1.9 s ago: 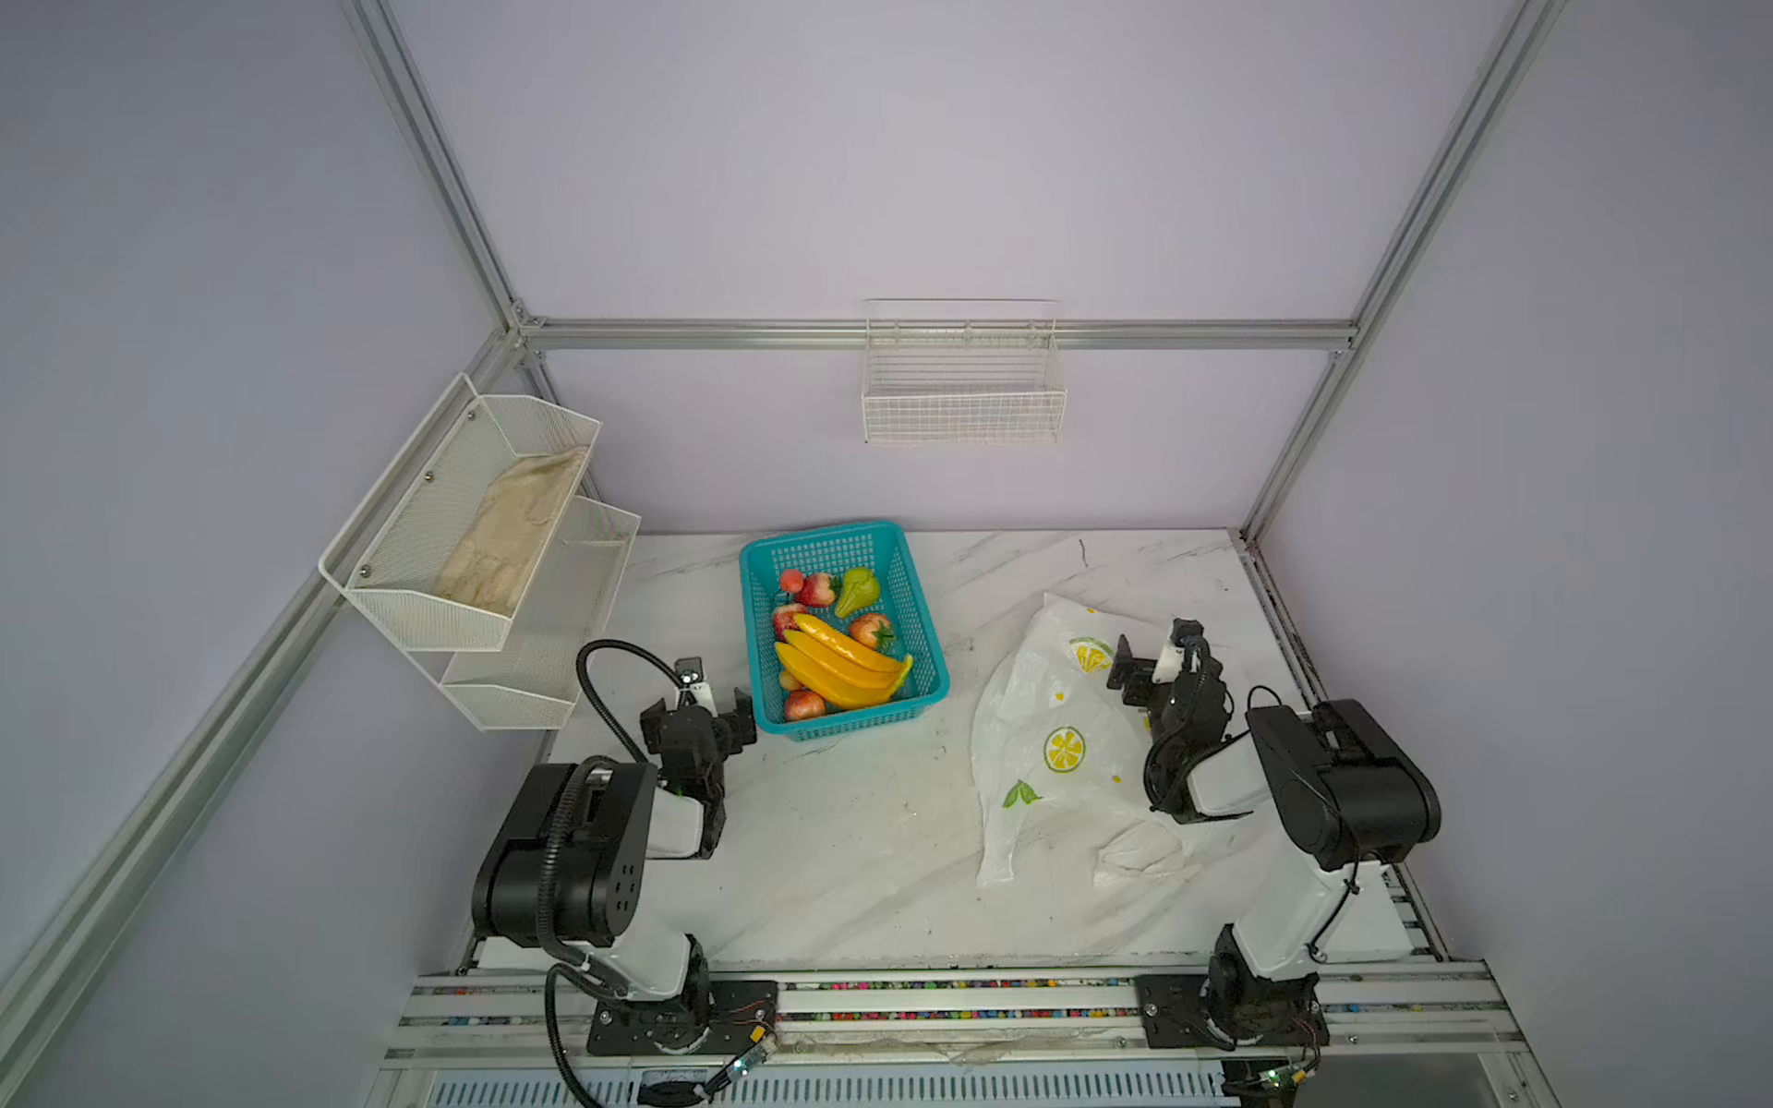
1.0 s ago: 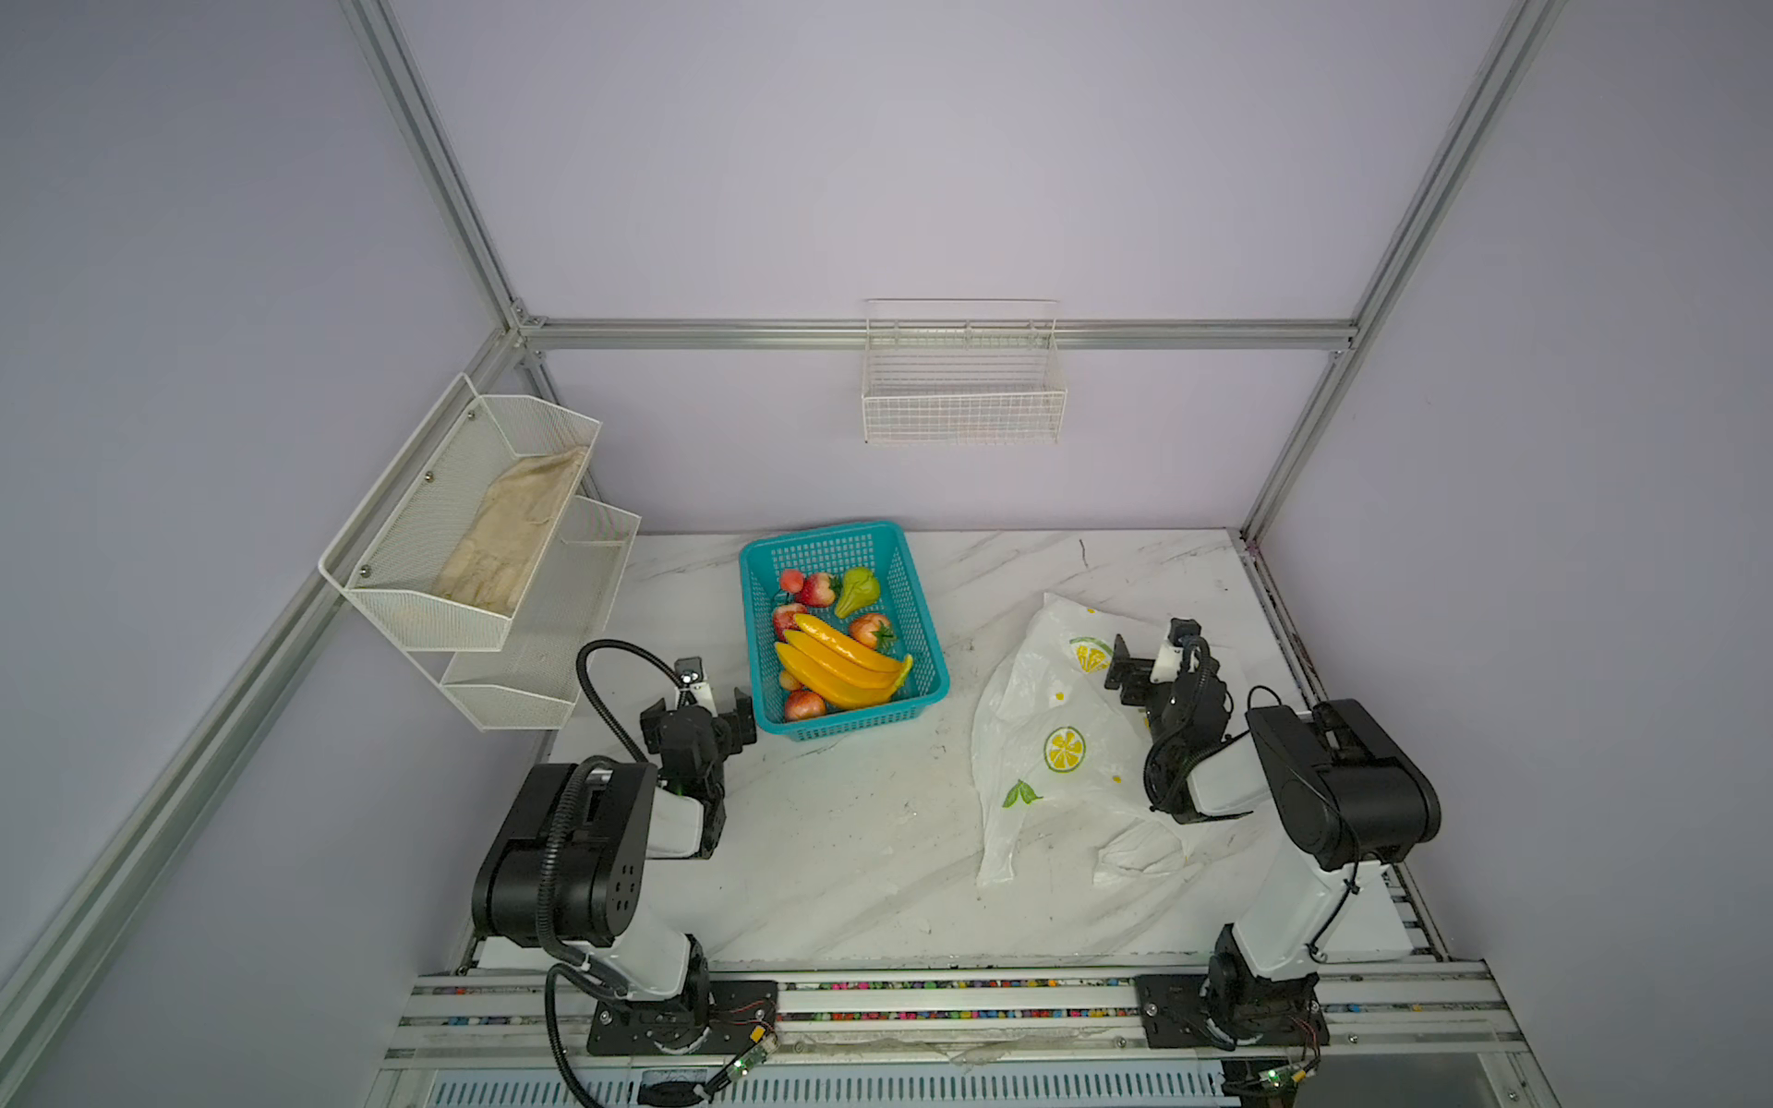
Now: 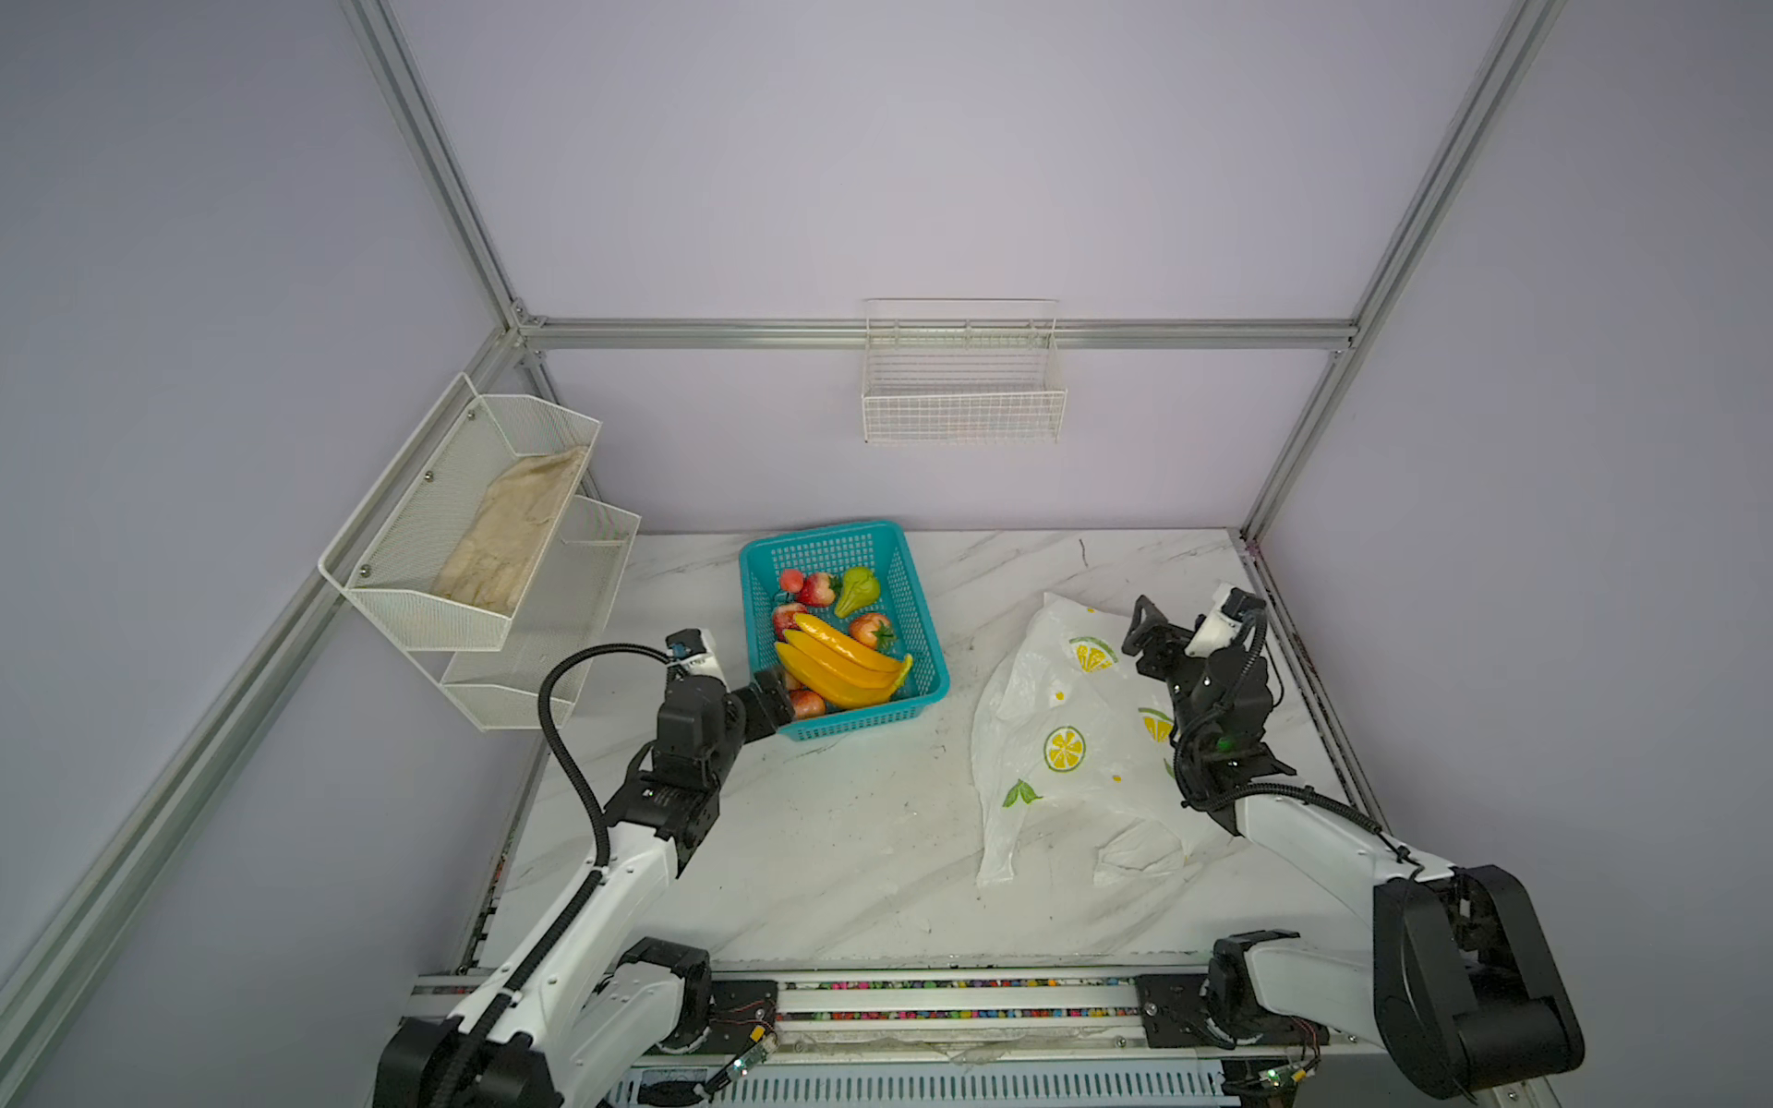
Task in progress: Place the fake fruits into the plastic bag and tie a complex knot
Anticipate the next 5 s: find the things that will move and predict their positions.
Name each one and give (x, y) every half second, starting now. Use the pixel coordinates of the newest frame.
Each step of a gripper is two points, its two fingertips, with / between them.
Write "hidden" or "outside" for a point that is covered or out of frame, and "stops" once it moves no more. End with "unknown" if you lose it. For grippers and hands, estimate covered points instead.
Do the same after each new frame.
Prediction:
white lemon-print plastic bag: (1091, 734) (1091, 734) (1091, 734) (1091, 734) (1091, 734) (1091, 734) (1091, 734) (1087, 703) (1081, 665) (1075, 626) (1075, 626)
yellow banana bunch: (839, 662) (839, 662) (839, 655) (839, 628) (848, 626) (848, 626) (848, 626) hidden hidden hidden hidden
robot's left gripper: (722, 691)/(780, 672) (797, 751)/(853, 736) (826, 742)/(881, 728) (807, 692)/(860, 673) (869, 746)/(927, 757) (978, 817)/(1035, 855) (982, 833)/(1011, 854) (983, 778)/(985, 779) (957, 662)/(958, 662) stops
robot's right gripper: (1142, 600)/(1197, 617) (1082, 631)/(1132, 640) (1081, 633)/(1131, 642) (1068, 643)/(1117, 650) (1064, 670)/(1112, 680) (1073, 635)/(1122, 648) (1079, 622)/(1129, 634) (1090, 626)/(1140, 632) (1048, 648)/(1100, 631) (1018, 697)/(1070, 669) (1033, 672)/(1055, 661)

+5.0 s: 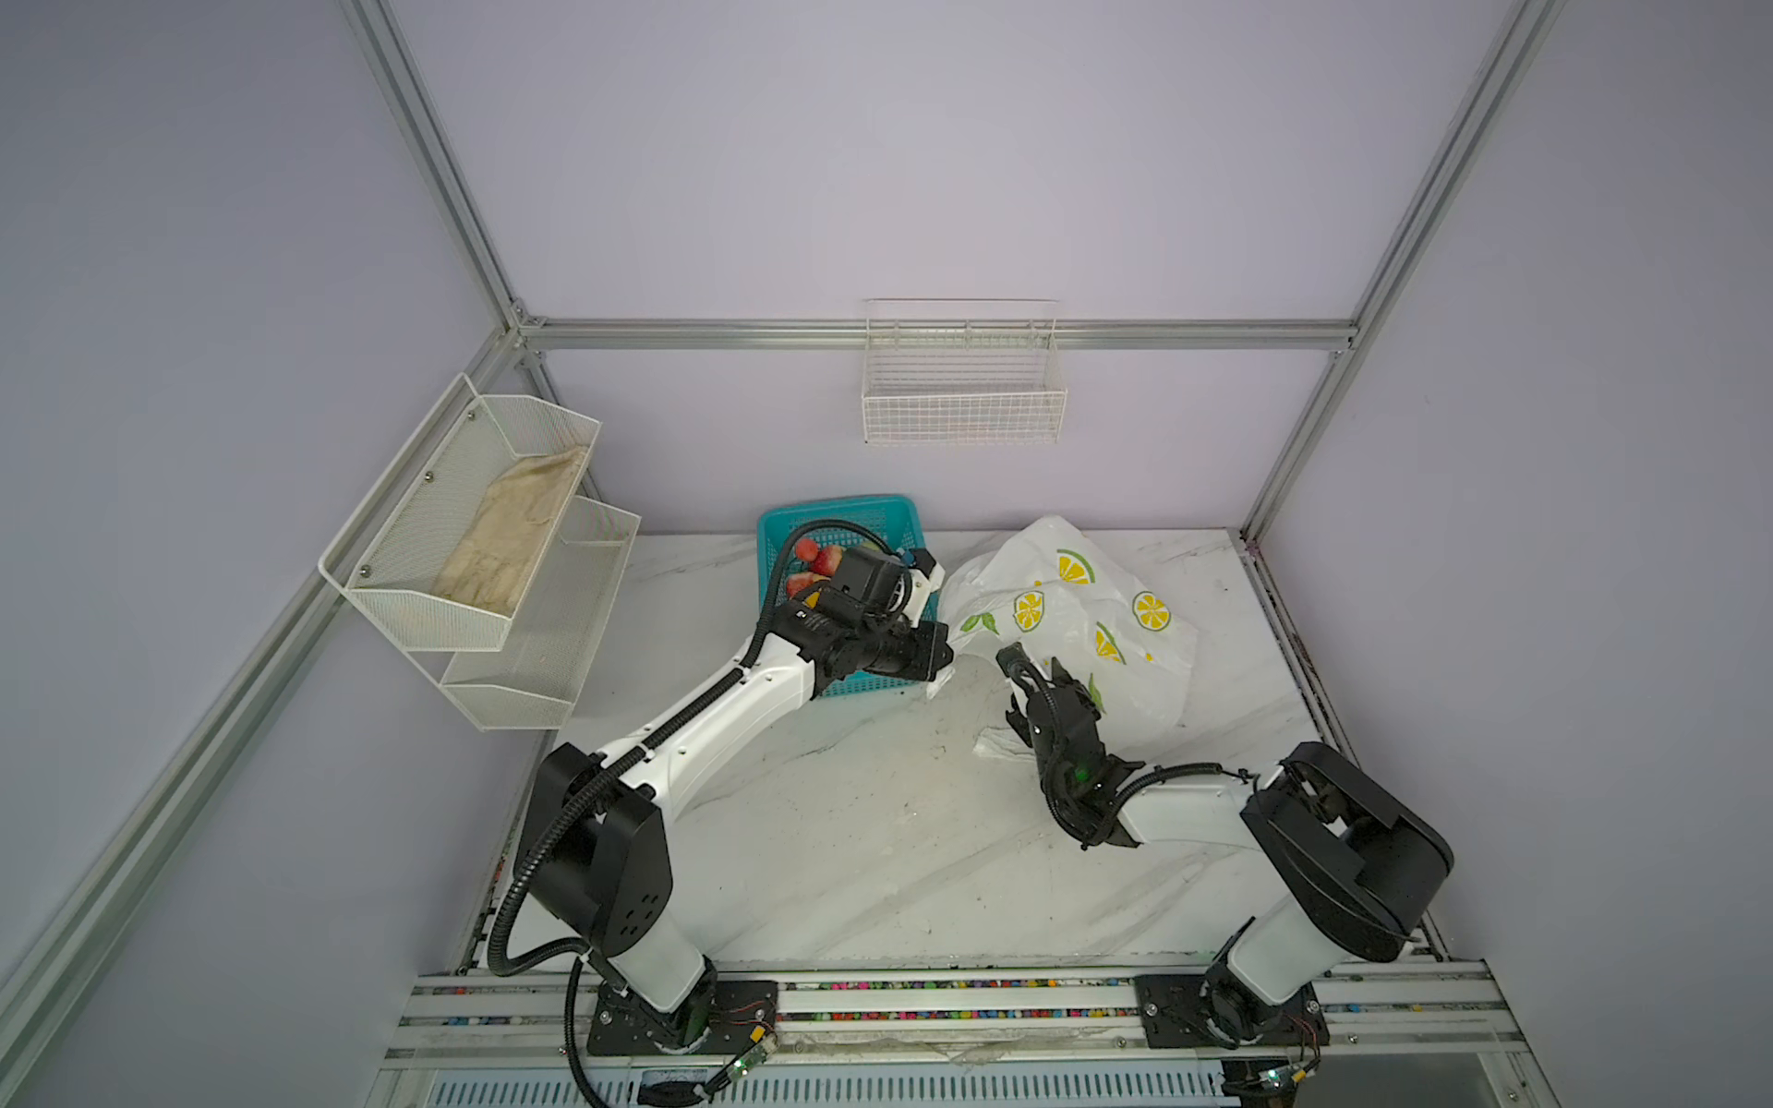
white lemon-print plastic bag: (1075, 626) (1058, 651) (1051, 653) (1047, 646) (1047, 643) (1056, 645) (1045, 641) (1052, 671) (1066, 691) stops
robot's left gripper: (950, 656)/(952, 656) (911, 633)/(949, 639) (823, 652)/(878, 660) (880, 728)/(926, 731) (967, 699)/(1011, 704) (1004, 661)/(1022, 662) (935, 689)/(944, 690) (938, 690)/(981, 720) (961, 670)/(1000, 704) (985, 649)/(987, 650) (976, 660)/(977, 661)
robot's right gripper: (1033, 672)/(1055, 661) (1055, 641)/(1055, 641) (1068, 633)/(1068, 633) (1093, 600)/(1093, 600) (1098, 593)/(1098, 593) (1095, 591)/(1095, 591) (1140, 569)/(1140, 569) (1098, 617)/(1098, 617) (1088, 641)/(1090, 642) (1089, 643)/(1107, 642) (1077, 638)/(1110, 628)

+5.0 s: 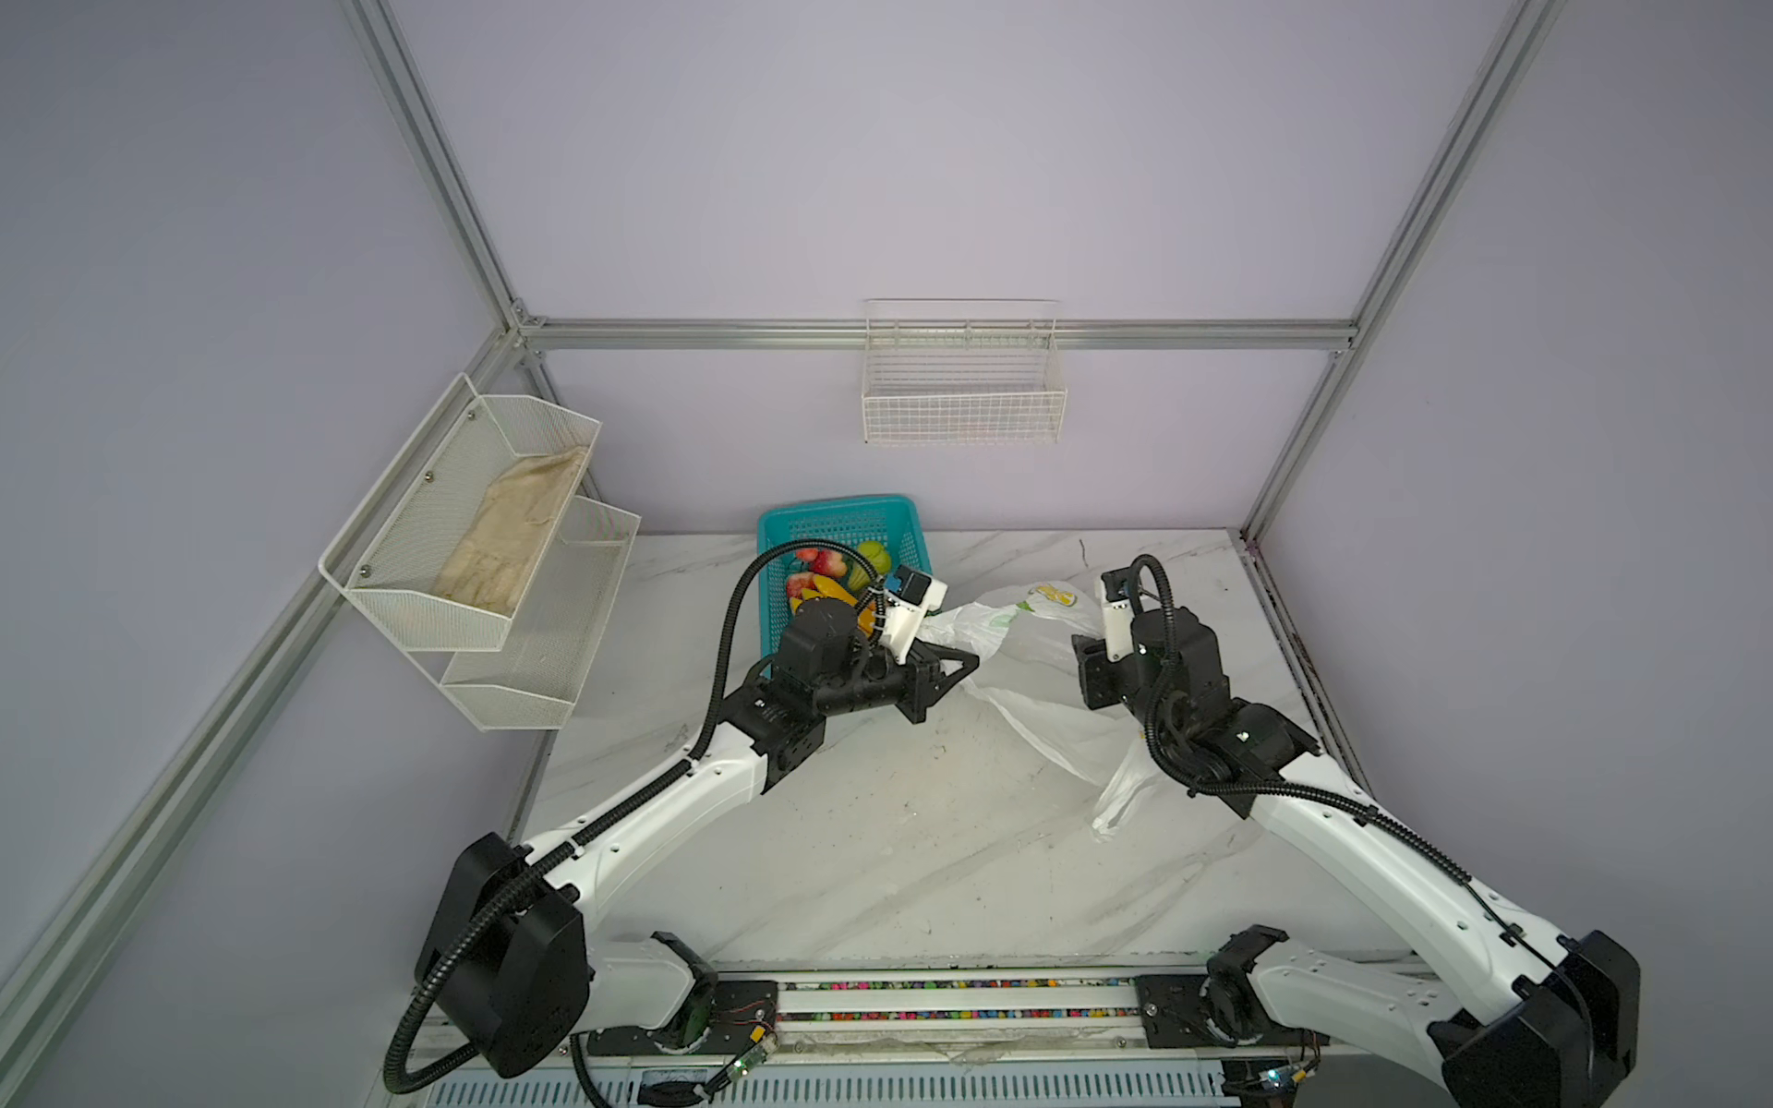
yellow banana bunch: (842, 618) (846, 623) (848, 626) (848, 626) (848, 626) (850, 626) (856, 626) (870, 599) (893, 686) (944, 766) (999, 773)
robot's left gripper: (976, 660)/(977, 661) (963, 621)/(964, 622) (918, 606)/(953, 619) (850, 611)/(895, 624) (861, 637)/(906, 649) (894, 623)/(921, 633) (911, 635)/(917, 638) (920, 581)/(924, 583) (907, 671)/(911, 673) (967, 791)/(970, 794) (1003, 749)/(1005, 752)
robot's right gripper: (1077, 638)/(1110, 628) (1066, 636)/(1067, 635) (1067, 639)/(1067, 639) (1072, 624)/(1072, 624) (1071, 619)/(1071, 619) (1070, 629)/(1070, 629) (1069, 635)/(1069, 635) (1083, 636)/(1083, 636) (1073, 625)/(1073, 625) (1061, 616)/(1061, 616) (1057, 638)/(1057, 638)

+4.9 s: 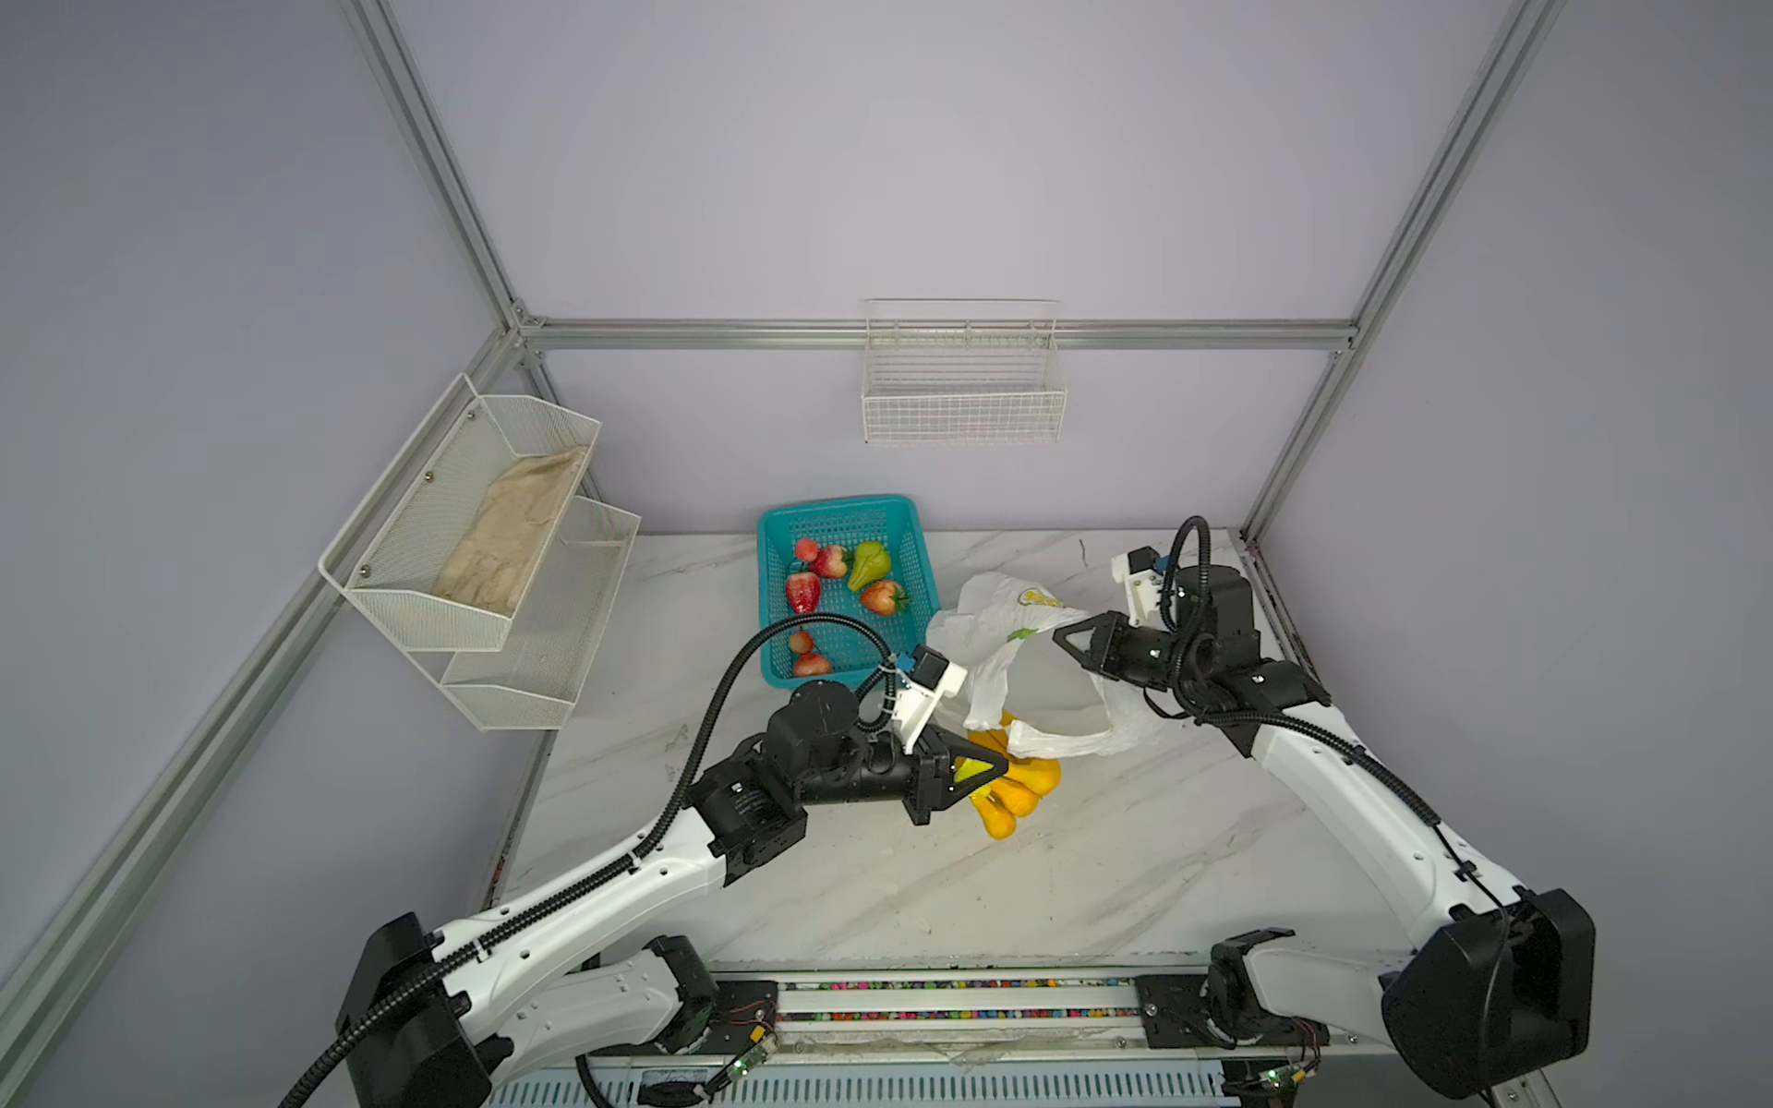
white lemon-print plastic bag: (1044, 665) (1036, 673) (1038, 688) (1060, 710) (1062, 700) (1055, 689) (1051, 687) (1041, 688) stops
yellow banana bunch: (1003, 781) (976, 717) (959, 673) (971, 682) (983, 684) (988, 687) (1008, 740) stops
robot's left gripper: (1002, 761)/(1005, 763) (974, 674)/(976, 676) (943, 643)/(945, 644) (970, 658)/(972, 658) (972, 655)/(975, 655) (984, 651)/(987, 650) (1022, 717)/(1026, 718) (1010, 718)/(1033, 734) (903, 747)/(937, 762) (911, 786)/(942, 787) (942, 765)/(968, 764)

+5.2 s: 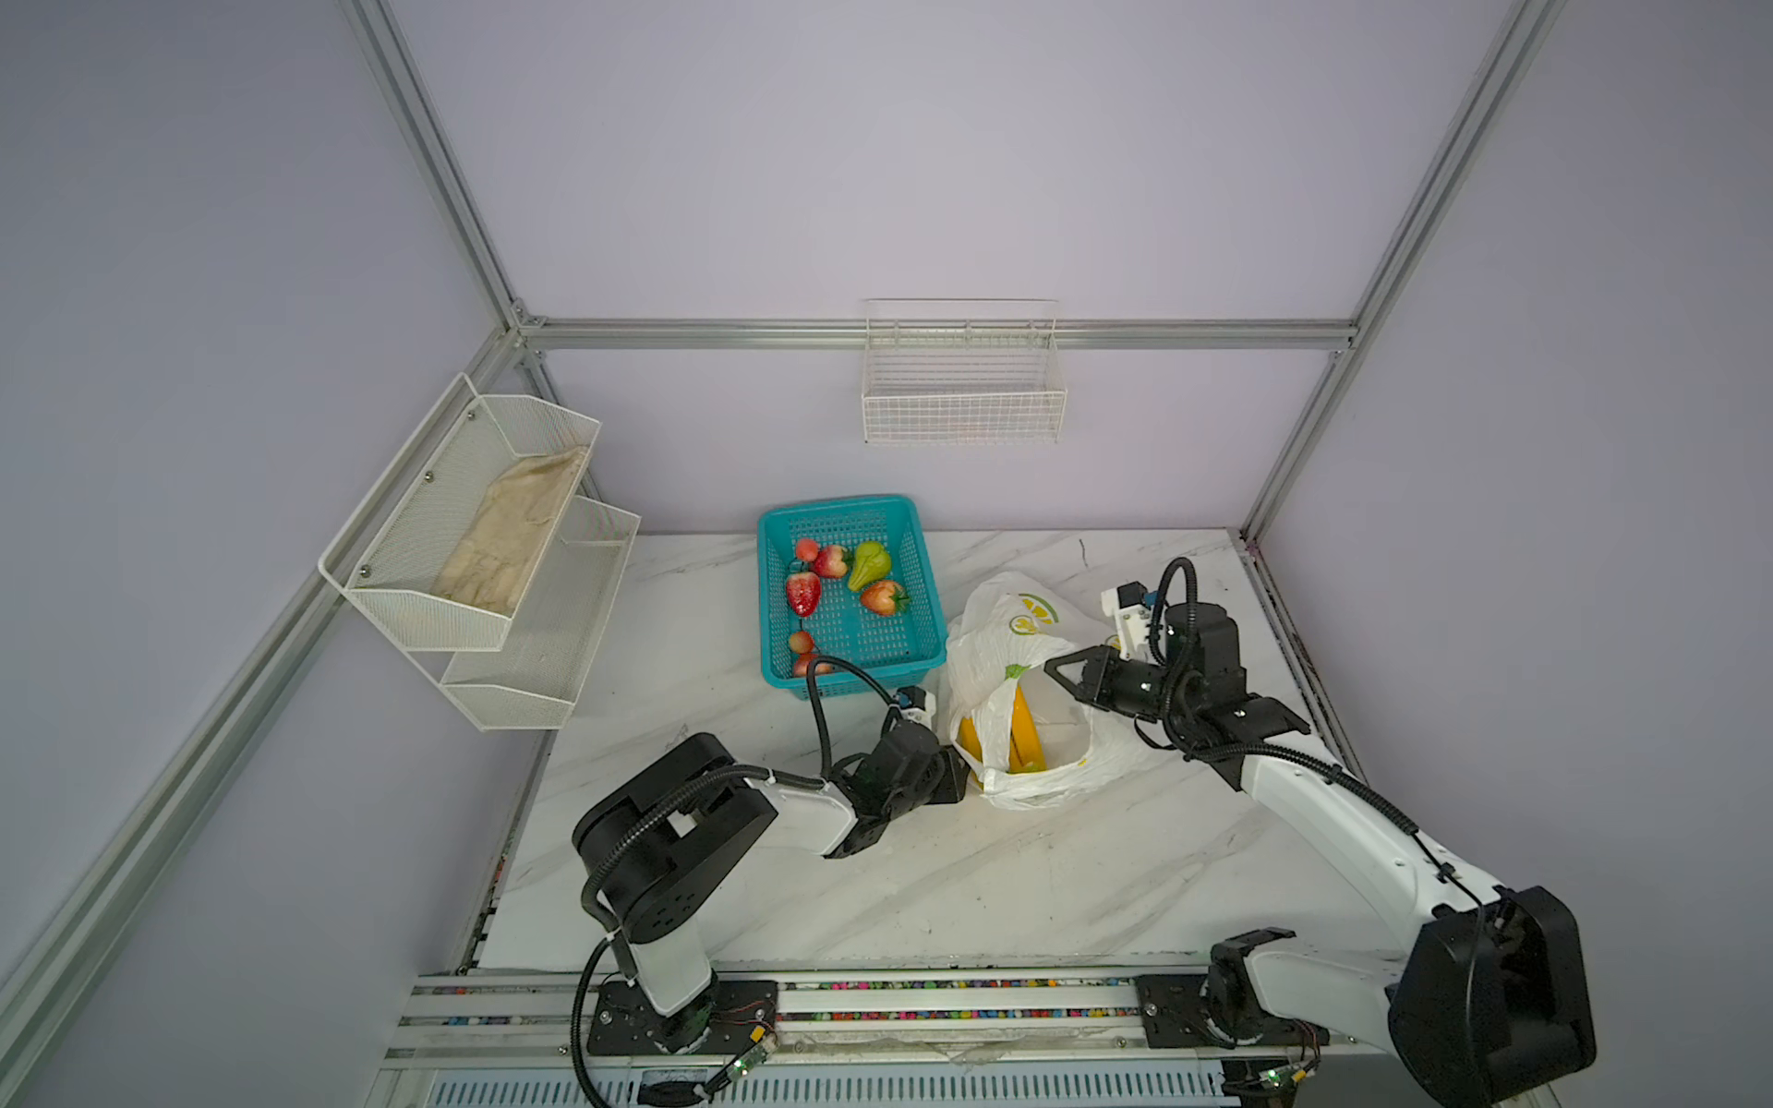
white lemon-print plastic bag: (1036, 692) (1036, 692) (1064, 692) (1073, 677) (1057, 685) stops
yellow banana bunch: (1006, 734) (1008, 731) (1033, 742) (1055, 715) stops
robot's left gripper: (950, 762)/(970, 761) (960, 756)/(969, 755) (999, 750)/(999, 750) (990, 685)/(991, 685) (919, 687)/(944, 687) (811, 628)/(856, 624) (855, 588)/(898, 591) (879, 580)/(920, 589) (885, 597)/(921, 610) stops
robot's right gripper: (1047, 666)/(1047, 666) (1048, 665)/(1048, 665) (1092, 635)/(1092, 635) (1122, 623)/(1122, 623) (1090, 630)/(1090, 630) (1076, 630)/(1076, 630) stops

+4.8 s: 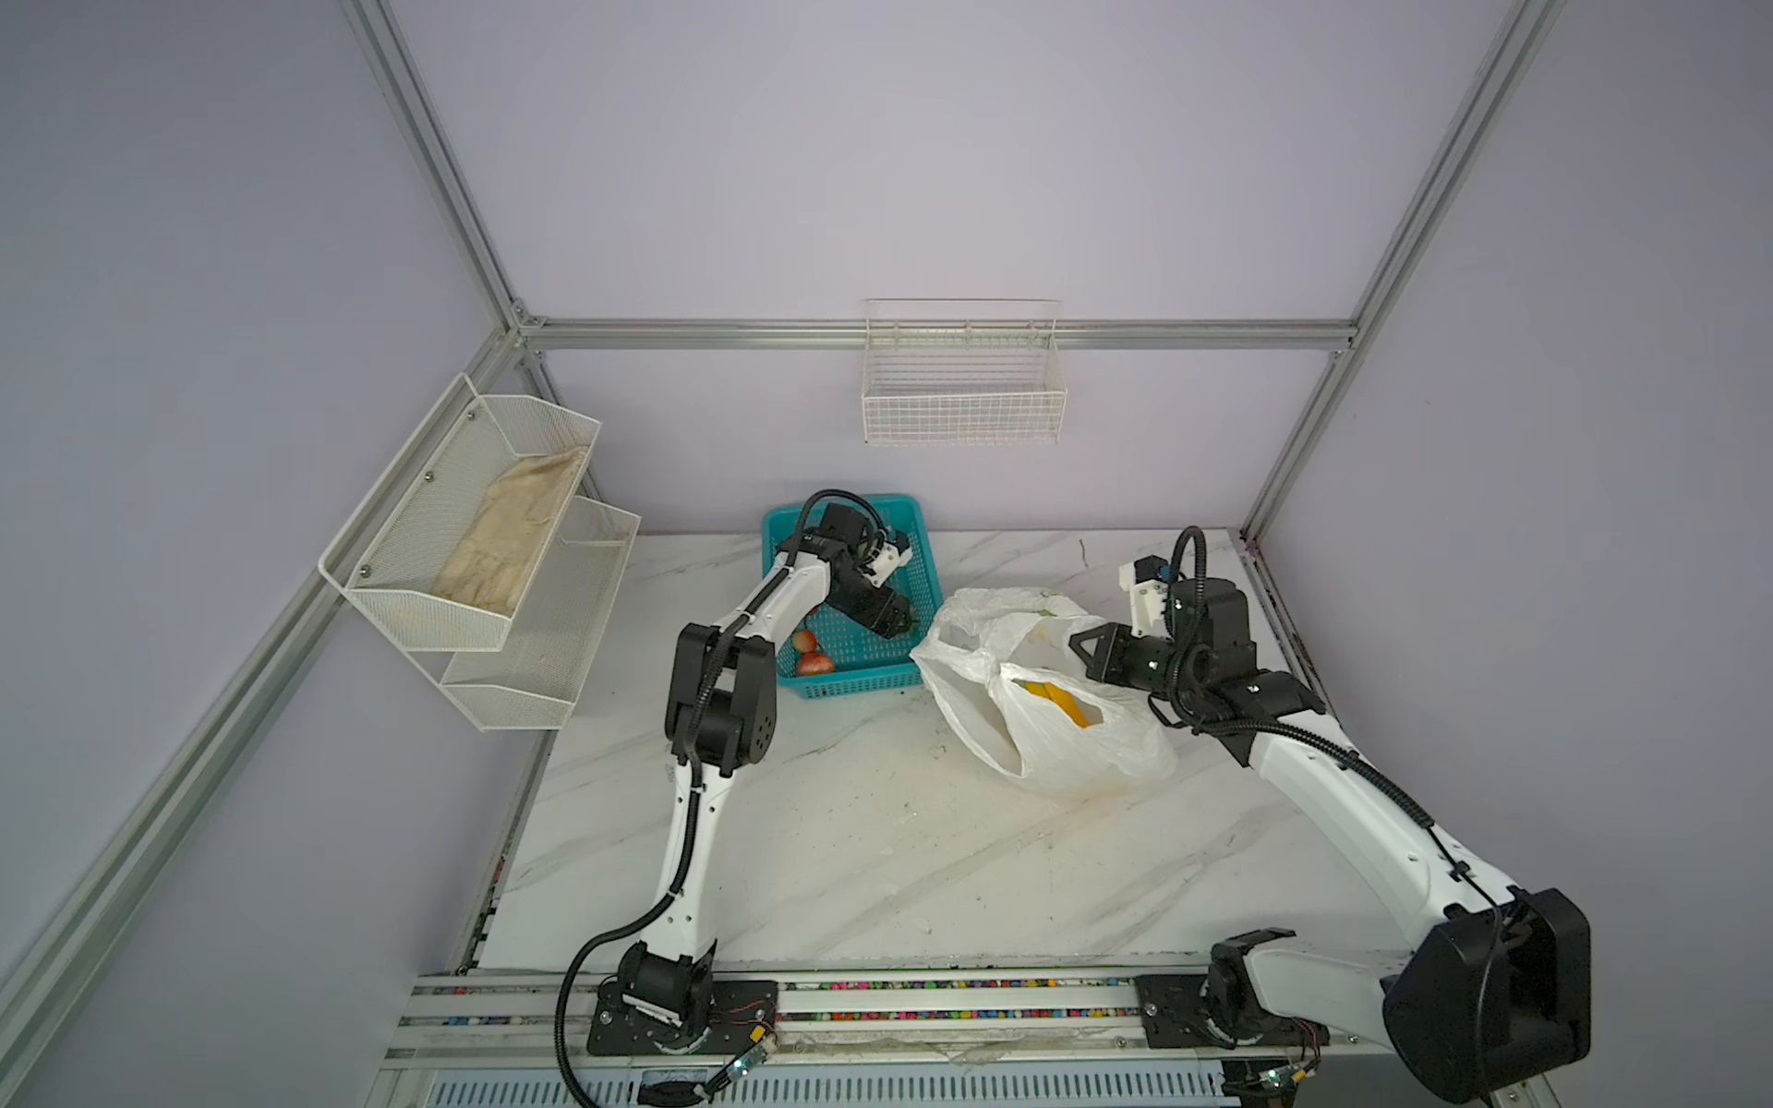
red-yellow strawberry: hidden hidden hidden (870, 593) (883, 672) hidden hidden hidden hidden hidden hidden
robot's left gripper: (875, 605)/(910, 625) (878, 598)/(915, 619) (879, 606)/(910, 622) (867, 580)/(903, 590) (862, 671)/(903, 682) (960, 716)/(997, 736) (993, 687)/(1030, 707) (984, 683)/(1024, 706) (968, 691)/(1017, 719) (950, 672)/(1002, 704) (899, 667)/(948, 690)

